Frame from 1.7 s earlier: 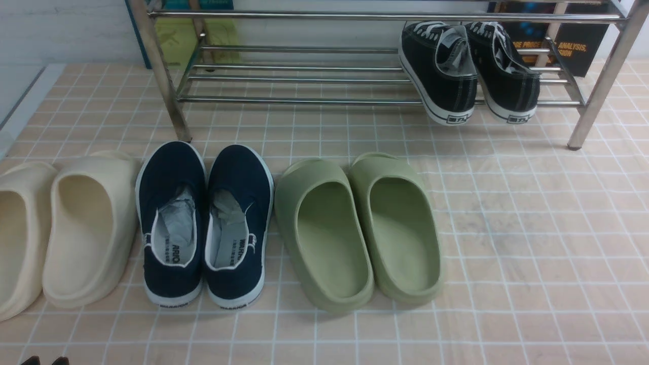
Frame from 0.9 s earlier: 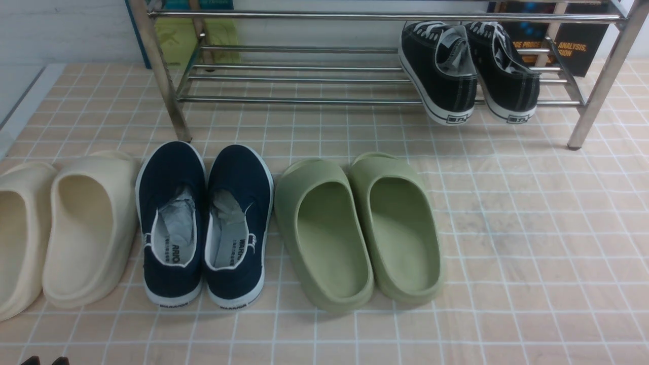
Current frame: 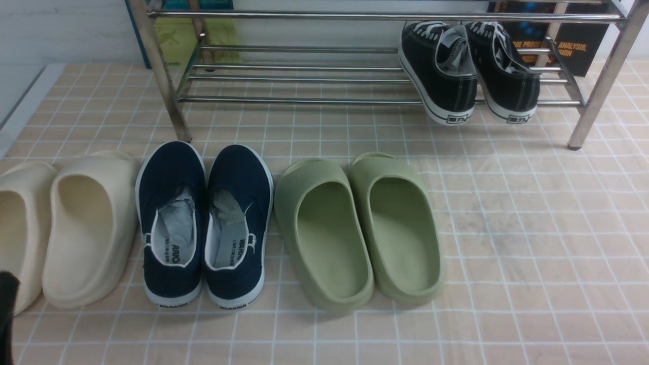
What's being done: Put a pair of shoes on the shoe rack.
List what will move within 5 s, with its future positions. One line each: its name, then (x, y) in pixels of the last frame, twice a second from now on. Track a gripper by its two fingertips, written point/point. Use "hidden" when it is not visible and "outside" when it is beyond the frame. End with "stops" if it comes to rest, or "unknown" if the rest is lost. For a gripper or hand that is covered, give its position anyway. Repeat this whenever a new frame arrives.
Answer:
navy canvas shoe: (171, 223) (171, 223) (171, 223) (171, 223) (189, 192) (217, 139) (246, 92) (265, 70) (266, 71) (268, 67) (273, 59)
robot's left gripper: outside/(16, 271) outside (65, 207)/(65, 207) (149, 228)/(184, 225) (152, 210)/(156, 210) (188, 115)/(192, 115) (243, 78)/(246, 78) (258, 53)/(262, 52) (242, 46)/(265, 41) (250, 97)/(250, 97) (274, 82)/(274, 82)

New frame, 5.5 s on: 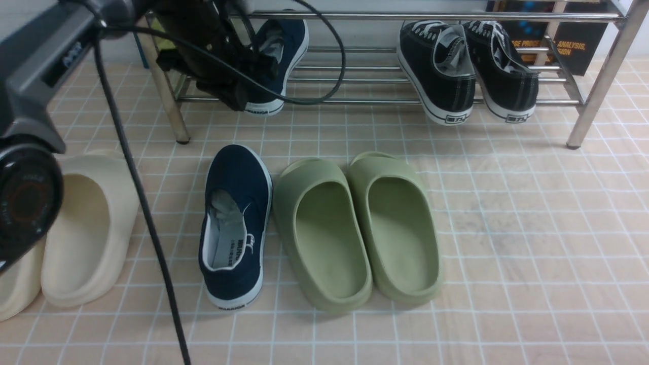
navy canvas shoe: (236, 225) (236, 225) (236, 225) (227, 209) (245, 163) (299, 118) (315, 90) (325, 75) (326, 78) (327, 74) (329, 67)
robot's left gripper: (265, 92)/(265, 92) (230, 172)/(232, 172) (215, 222)/(249, 221) (219, 211)/(222, 211) (248, 136)/(251, 136) (308, 76)/(310, 75) (321, 63)/(323, 63) (312, 48)/(328, 44) (307, 10)/(318, 8) (346, 137)/(346, 137) (345, 96)/(345, 96)

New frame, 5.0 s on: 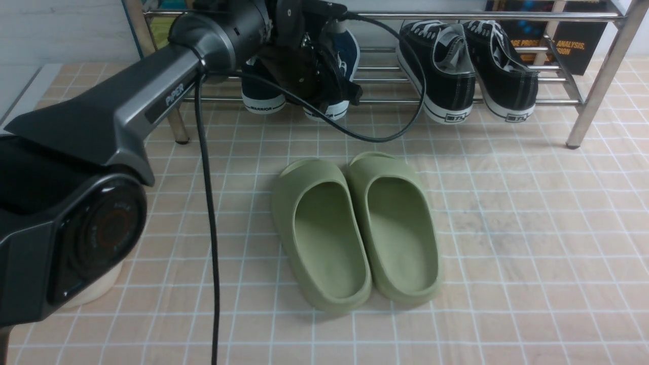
robot's left gripper: (345, 96)/(345, 96) (335, 83)/(335, 83) (335, 86)/(336, 86) outside outside (59, 139)/(62, 140) (109, 302)/(112, 304) outside (76, 353)/(81, 355) (67, 353)/(67, 353) (67, 353)/(67, 353)

